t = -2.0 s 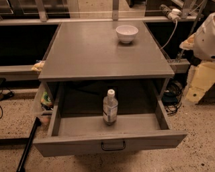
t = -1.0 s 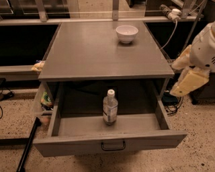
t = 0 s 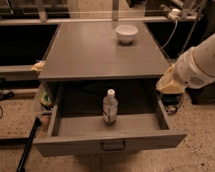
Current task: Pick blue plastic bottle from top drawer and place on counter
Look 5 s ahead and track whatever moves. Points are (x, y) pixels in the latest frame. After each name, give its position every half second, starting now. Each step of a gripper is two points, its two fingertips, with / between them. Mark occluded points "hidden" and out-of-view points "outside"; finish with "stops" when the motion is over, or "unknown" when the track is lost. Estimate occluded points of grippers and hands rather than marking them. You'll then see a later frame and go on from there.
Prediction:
robot gripper: (157, 89)/(158, 85) (154, 91)/(155, 87) (148, 98)/(148, 93) (138, 104)/(139, 94) (130, 117)/(134, 87) (124, 116)/(130, 89) (119, 116)/(124, 90) (114, 118)/(119, 89) (109, 121)/(113, 90) (102, 119)/(107, 94) (100, 114)/(103, 98)

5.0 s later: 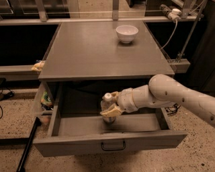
clear plastic bottle with white cap: (109, 109) (110, 106) (107, 93) (104, 75) (100, 56) (99, 51) (99, 45) (101, 46) (104, 50) stops
robot gripper: (100, 114)/(103, 98) (101, 110)/(103, 96) (98, 97)/(101, 82) (93, 78)/(96, 62) (88, 59)/(92, 42) (86, 53)/(91, 38) (88, 45)/(92, 32) (90, 45)/(95, 33) (95, 48)/(98, 37) (96, 47)/(99, 37) (95, 51)/(100, 35)

